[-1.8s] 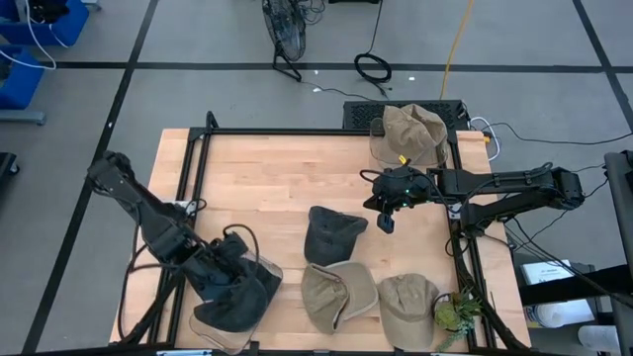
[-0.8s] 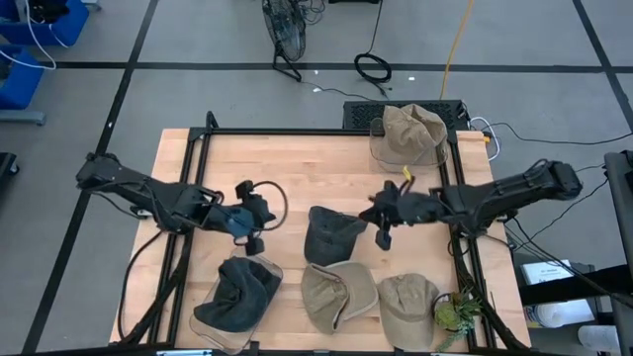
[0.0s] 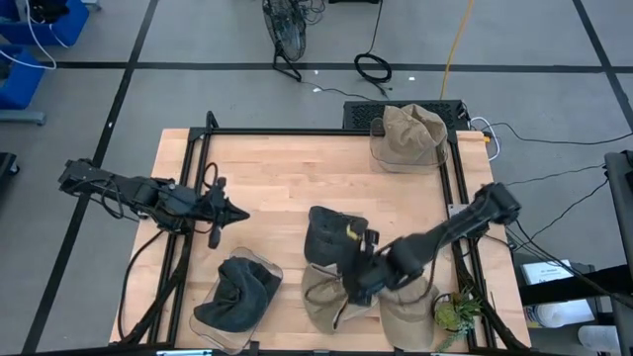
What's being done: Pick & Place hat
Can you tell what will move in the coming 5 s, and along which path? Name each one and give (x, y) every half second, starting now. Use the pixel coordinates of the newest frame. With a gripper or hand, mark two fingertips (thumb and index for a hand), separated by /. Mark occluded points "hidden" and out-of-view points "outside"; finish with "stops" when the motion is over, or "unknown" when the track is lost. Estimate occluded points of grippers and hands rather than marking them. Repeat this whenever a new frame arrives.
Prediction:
beige baseball cap: (338, 295) (338, 295) (338, 295) (338, 295) (338, 294) (332, 276) (349, 229) (376, 187) (396, 151) (401, 131) (399, 127)
dark blue baseball cap: (332, 235) (332, 235) (332, 235) (332, 235) (332, 234) (334, 226) stops
robot's left gripper: (251, 217)/(251, 217) (249, 222)/(249, 223) (249, 221)/(249, 222) (249, 221)/(249, 222) (249, 222)/(249, 222) (249, 221)/(249, 222) (249, 221)/(249, 222) (253, 215)/(253, 215) (256, 191)/(256, 191) (256, 179)/(256, 180) (257, 184)/(257, 184)
robot's right gripper: (348, 267)/(348, 267) (357, 303)/(357, 303) (357, 323)/(354, 311) (344, 330)/(334, 311) (345, 322)/(339, 310) (337, 301)/(337, 300) (350, 240)/(350, 239) (377, 203)/(377, 203) (396, 152)/(396, 152) (395, 125)/(395, 125) (388, 129)/(388, 129)

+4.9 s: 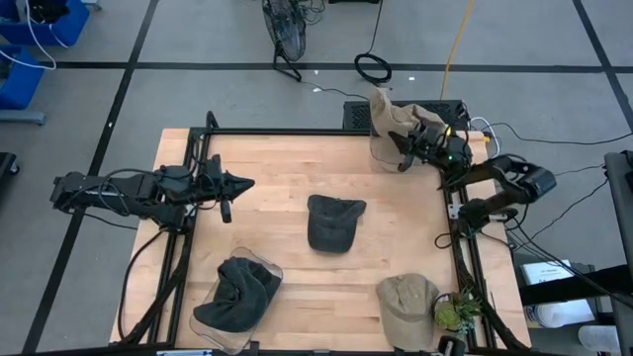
robot's left gripper: (256, 182)/(256, 182) (257, 184)/(257, 184) (257, 184)/(257, 185) (257, 185)/(257, 185) (256, 185)/(256, 185) (256, 187)/(256, 188) (266, 203)/(266, 204) (292, 212)/(292, 216) (318, 190)/(326, 202) (306, 191)/(322, 197) (309, 207)/(320, 213)
robot's right gripper: (389, 129)/(389, 129) (380, 138)/(380, 138) (378, 143)/(380, 140) (382, 138)/(388, 129) (404, 126)/(410, 115) (367, 147)/(367, 146) (365, 209)/(365, 209) (374, 221)/(375, 221) (390, 238)/(390, 238) stops

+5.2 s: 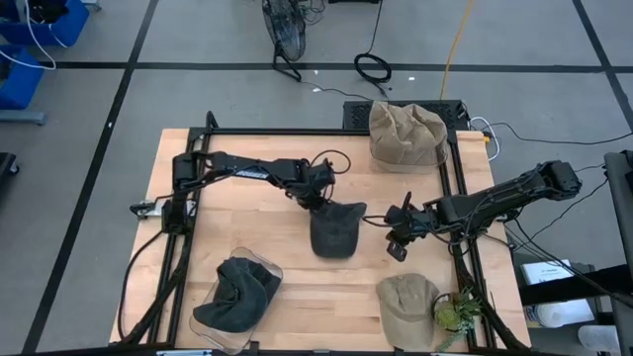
dark blue baseball cap: (336, 227) (329, 231) (316, 234) (307, 252) (316, 247) (322, 257) (298, 279) (284, 292) (295, 269) (313, 247) (335, 236)
robot's left gripper: (316, 209)/(320, 211) (320, 201)/(321, 201) (304, 203)/(305, 204) (286, 233)/(286, 234) (288, 233)/(289, 234) (296, 239)/(297, 240) (271, 258)/(272, 259) (263, 272)/(264, 272) (274, 251)/(275, 251) (294, 229)/(295, 230) (320, 216)/(321, 217)
robot's right gripper: (385, 239)/(385, 239) (373, 230)/(374, 230) (372, 228)/(372, 228) (372, 228)/(372, 228) (373, 232)/(373, 231) (373, 232)/(373, 231) (372, 228)/(372, 228) (366, 226)/(366, 226) (354, 248)/(352, 240) (351, 246)/(348, 228) (347, 241)/(344, 230)

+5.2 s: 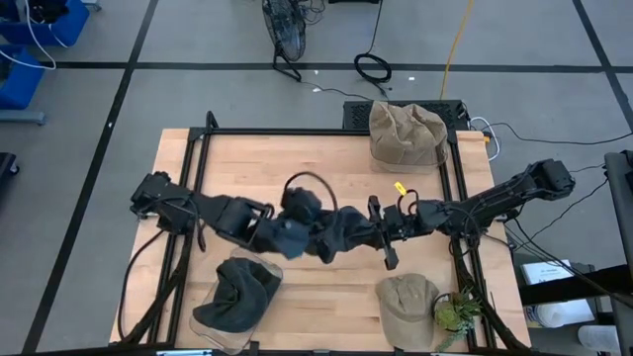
dark blue baseball cap: (343, 231) (381, 222) (382, 234) (373, 253) (364, 271) (357, 285) (356, 283) (355, 280) (341, 273) (291, 285) (251, 296)
robot's left gripper: (337, 211)/(339, 213) (361, 198)/(368, 214) (307, 204)/(319, 220) (272, 232)/(280, 241) (299, 232)/(307, 246) (330, 239)/(336, 259) (339, 261)/(341, 279) (340, 270)/(340, 275) (329, 276)/(329, 277) (304, 286)/(304, 286) (263, 304)/(264, 305)
robot's right gripper: (348, 237)/(348, 236) (385, 216)/(385, 216) (382, 231)/(382, 231) (359, 271)/(359, 271) (362, 281)/(362, 281) (366, 285)/(366, 285) (365, 283)/(365, 283) (359, 278)/(359, 278) (357, 266)/(350, 261) (363, 246)/(358, 236) (366, 265)/(363, 258)

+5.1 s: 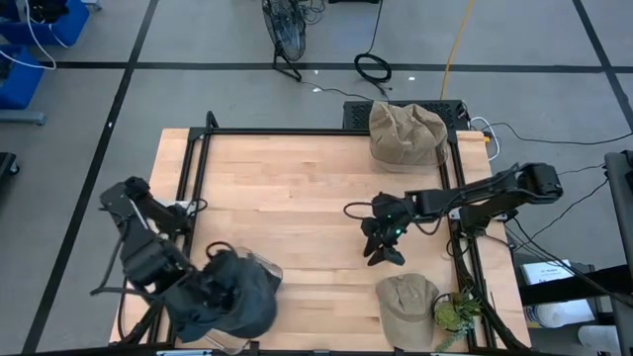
hand on the right: outside outside outside outside outside outside outside outside outside (38, 338)/(44, 346) (65, 320)/(69, 330)
robot's left gripper: (254, 303)/(255, 304) (239, 296)/(239, 296) (246, 302)/(247, 302) (251, 306)/(252, 307) (247, 307)/(248, 307) (246, 317)/(247, 318) (244, 312)/(245, 312) (242, 309)/(248, 312) (236, 306)/(252, 314) (222, 299)/(237, 306) (227, 301)/(228, 301)

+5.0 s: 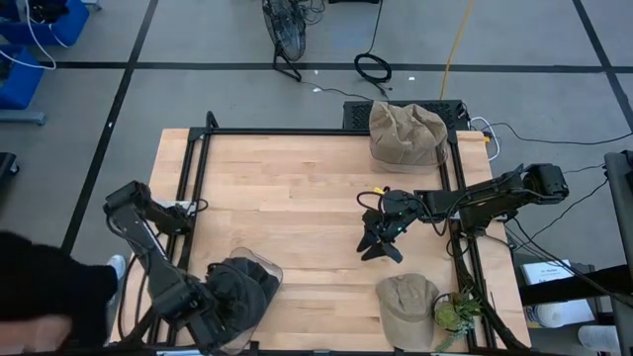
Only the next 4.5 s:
hand on the left: outside outside outside outside outside (44, 42)/(38, 49) (41, 38)/(35, 45) (40, 25)/(34, 31) (62, 16)/(56, 21) (84, 7)/(78, 12)
hand on the right: (65, 320)/(69, 330) (113, 222)/(117, 229) (157, 151)/(155, 162) (163, 105)/(157, 116) (160, 91)/(152, 99) (172, 44)/(179, 49) outside outside outside outside
robot's left gripper: (227, 301)/(228, 301) (228, 302)/(229, 303) (230, 301)/(233, 303) (225, 292)/(238, 300) (229, 244)/(237, 253) (264, 217)/(264, 218) (286, 205)/(286, 205) (271, 199)/(271, 200) (266, 208)/(266, 208) (265, 211)/(265, 211)
robot's right gripper: (360, 260)/(356, 253) (360, 260)/(356, 253) (359, 259)/(356, 252) (359, 258)/(356, 252) (355, 253)/(353, 246) (347, 236)/(348, 229) (343, 218)/(345, 211) (334, 204)/(336, 195) (343, 197)/(347, 187) (345, 215)/(349, 206)

